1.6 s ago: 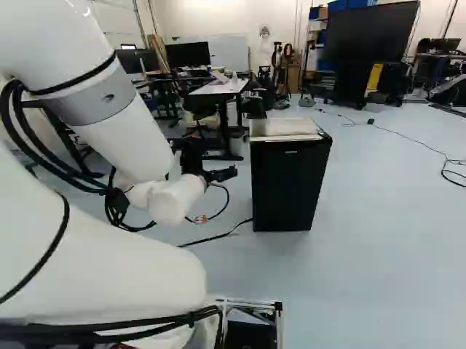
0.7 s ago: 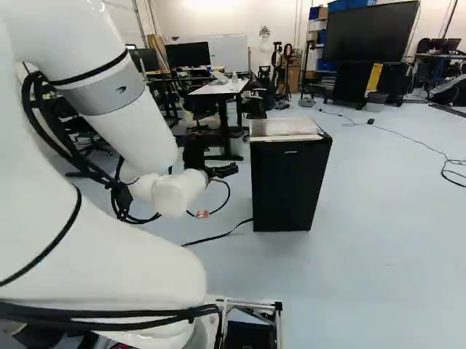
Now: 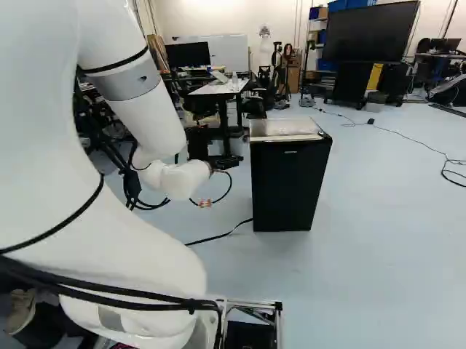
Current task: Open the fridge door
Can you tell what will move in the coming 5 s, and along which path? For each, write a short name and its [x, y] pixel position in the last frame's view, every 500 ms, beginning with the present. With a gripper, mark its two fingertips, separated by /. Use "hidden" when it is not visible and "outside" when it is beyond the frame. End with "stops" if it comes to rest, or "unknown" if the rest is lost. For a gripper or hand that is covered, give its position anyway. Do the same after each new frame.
robot's right gripper: [204, 159]/[234, 159] [205, 155]/[234, 155] [208, 151]/[236, 152] [213, 146]/[240, 149] [218, 143]/[244, 146] [224, 140]/[248, 145] [227, 139]/[250, 147] [230, 139]/[252, 149] [234, 139]/[254, 152] [238, 140]/[256, 155] [240, 140]/[255, 155]

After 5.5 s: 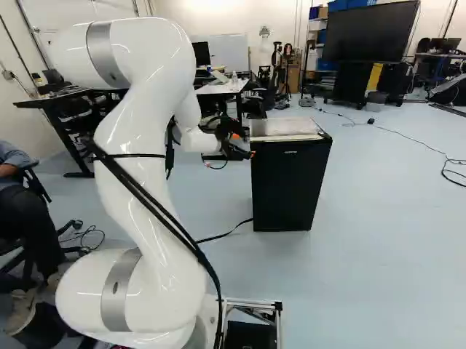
black mini fridge door: [288, 184] [288, 184] [288, 184] [288, 184] [288, 184] [288, 184] [288, 184] [288, 184] [288, 184] [289, 188] [292, 194]
robot's right gripper: [240, 138]/[255, 154] [242, 144]/[256, 160] [242, 147]/[257, 161] [241, 149]/[258, 158] [241, 148]/[258, 158] [242, 148]/[259, 158] [244, 148]/[261, 158] [247, 148]/[263, 158] [249, 147]/[265, 158] [255, 152]/[271, 164] [263, 161]/[276, 176]

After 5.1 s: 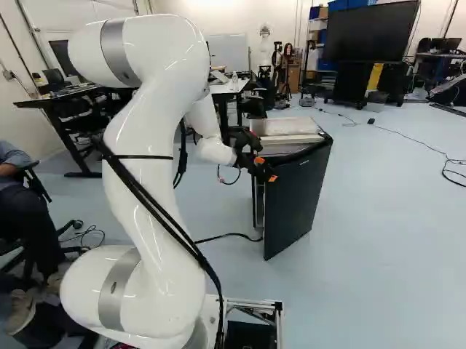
black mini fridge door: [293, 196] [295, 197] [297, 199] [299, 201] [301, 202] [302, 203] [307, 205] [315, 208] [324, 210] [332, 211] [335, 212]
robot's right gripper: [264, 163]/[277, 179] [271, 175]/[280, 196] [273, 177]/[281, 199] [279, 176]/[286, 198] [286, 174]/[292, 197] [292, 174]/[297, 196] [305, 173]/[308, 197] [321, 179]/[319, 205] [337, 185]/[331, 212] [351, 190]/[341, 217] [346, 190]/[337, 218]

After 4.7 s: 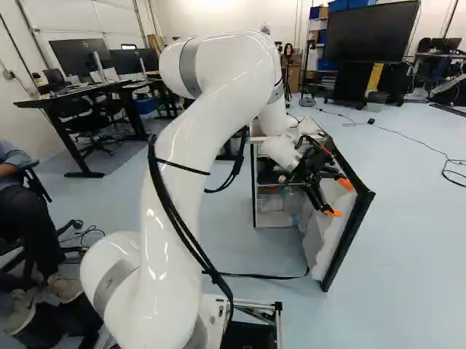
robot's right gripper: [351, 190]/[342, 218] [340, 190]/[333, 218] [326, 188]/[324, 216] [311, 186]/[315, 213] [303, 186]/[309, 211] [301, 183]/[309, 208] [297, 177]/[308, 201] [287, 168]/[304, 190] [272, 160]/[293, 178] [250, 155]/[276, 168] [229, 157]/[259, 165]

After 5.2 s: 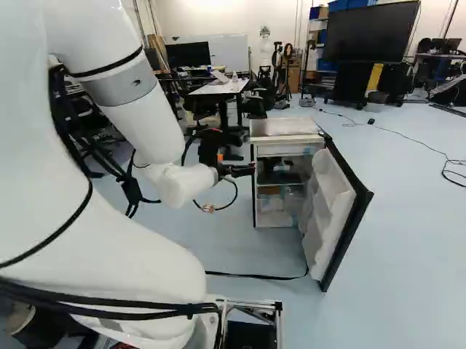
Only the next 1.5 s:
robot's right gripper: [223, 158]/[253, 164] [210, 162]/[241, 165] [202, 166]/[234, 167] [200, 167]/[233, 167]

